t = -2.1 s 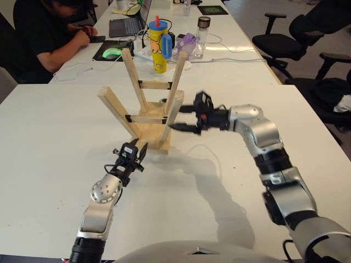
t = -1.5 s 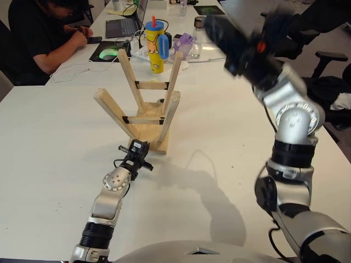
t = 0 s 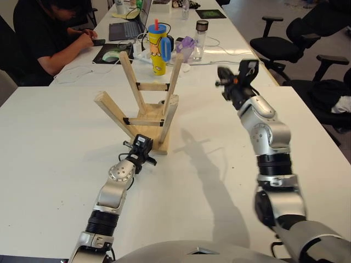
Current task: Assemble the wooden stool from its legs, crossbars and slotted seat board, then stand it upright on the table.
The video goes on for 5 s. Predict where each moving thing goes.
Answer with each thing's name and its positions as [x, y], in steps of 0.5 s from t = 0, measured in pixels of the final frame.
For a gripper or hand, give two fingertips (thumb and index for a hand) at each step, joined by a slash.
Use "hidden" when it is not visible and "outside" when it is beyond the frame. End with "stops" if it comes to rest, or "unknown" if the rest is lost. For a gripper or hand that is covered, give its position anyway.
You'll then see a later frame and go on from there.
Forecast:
wooden stool: [148, 112] [148, 111] [154, 111] [154, 111] [154, 113] [153, 115] [154, 115] [160, 120] [170, 128] [171, 128] [173, 130]
left gripper: [148, 138]/[151, 139] [152, 136]/[155, 138] [135, 144]/[137, 145] [109, 122]/[112, 122] [103, 108]/[106, 108] [116, 132]/[118, 133] [126, 151]/[127, 153] [132, 147]/[133, 149] [124, 147]/[126, 149] [126, 154]/[128, 156] [135, 161]/[136, 163]
right gripper: [218, 68]/[220, 67] [154, 130]/[155, 128] [171, 134]/[172, 132] [198, 109]/[200, 107] [205, 104]/[207, 103] [177, 125]/[178, 123] [164, 113]/[166, 111] [148, 129]/[149, 127] [172, 149]/[173, 147] [203, 161]/[204, 159] [209, 160]/[211, 158]
hand on the left: [92, 43]/[94, 42] [92, 41]/[94, 40] [87, 41]/[89, 39] [87, 41]/[88, 40] [89, 40]/[91, 39] [94, 39]/[96, 39] [98, 39]/[100, 41] [98, 37]/[101, 40] [83, 23]/[82, 22] [59, 5]/[61, 3] [77, 19]/[82, 19]
hand on the right: [92, 35]/[97, 37] [92, 32]/[97, 35] [90, 32]/[95, 34] [90, 32]/[95, 34] [90, 32]/[95, 34] [91, 32]/[96, 34] [88, 34]/[94, 36] [83, 37]/[89, 37] [83, 36]/[89, 36] outside outside

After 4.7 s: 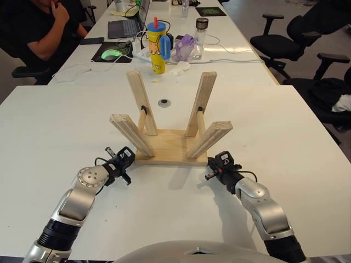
wooden stool: [171, 128] [174, 131] [172, 122] [169, 124] [170, 124] [170, 124] [170, 121] [154, 96] [131, 82] [109, 83] [90, 83]
left gripper: [134, 155]/[135, 157] [135, 164]/[137, 167] [131, 136]/[132, 138] [126, 145]/[129, 152] [139, 152]/[147, 167] [147, 151]/[160, 167] [153, 147]/[164, 156] [128, 104]/[136, 104] [108, 84]/[113, 81] [103, 99]/[107, 97] [109, 119]/[118, 121]
right gripper: [207, 159]/[208, 158] [211, 161]/[212, 159] [218, 134]/[219, 131] [230, 135]/[235, 131] [223, 138]/[236, 133] [214, 141]/[232, 135] [212, 144]/[232, 137] [214, 145]/[234, 139] [213, 145]/[232, 140] [209, 145]/[228, 140] [206, 145]/[225, 140]
hand on the left: [53, 3]/[59, 3] [93, 30]/[97, 29] [101, 34]/[105, 36] [100, 35]/[103, 37] [101, 35]/[104, 37] stops
hand on the right: outside outside [75, 24]/[81, 30] [69, 19]/[76, 27] [69, 19]/[76, 27] [70, 19]/[77, 26] [81, 20]/[86, 25] [92, 24]/[96, 27] [95, 26]/[100, 29] stops

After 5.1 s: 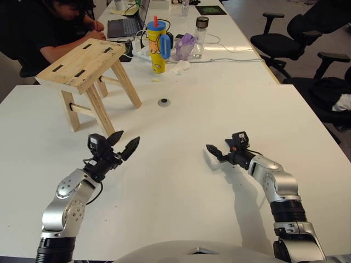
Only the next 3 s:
wooden stool: [90, 83] [87, 81] [82, 73] [78, 75] stops
left gripper: [123, 130]/[140, 136] [110, 119]/[115, 126] [88, 97]/[93, 102] [128, 73]/[131, 72] [134, 73]/[136, 73] [143, 72]/[146, 71] [138, 72]/[141, 71]
right gripper: [206, 145]/[225, 140] [202, 144]/[221, 139] [199, 143]/[217, 138] [192, 94]/[216, 91] [198, 82]/[225, 80] [191, 84]/[218, 82] [188, 82]/[214, 79]
hand on the left: [102, 36]/[106, 38] [101, 35]/[105, 38] [101, 34]/[106, 36] [100, 36]/[105, 38] [109, 37]/[114, 40] outside outside
hand on the right: [97, 27]/[101, 30] [96, 27]/[100, 30] [94, 29]/[102, 32] [89, 30]/[98, 33] stops

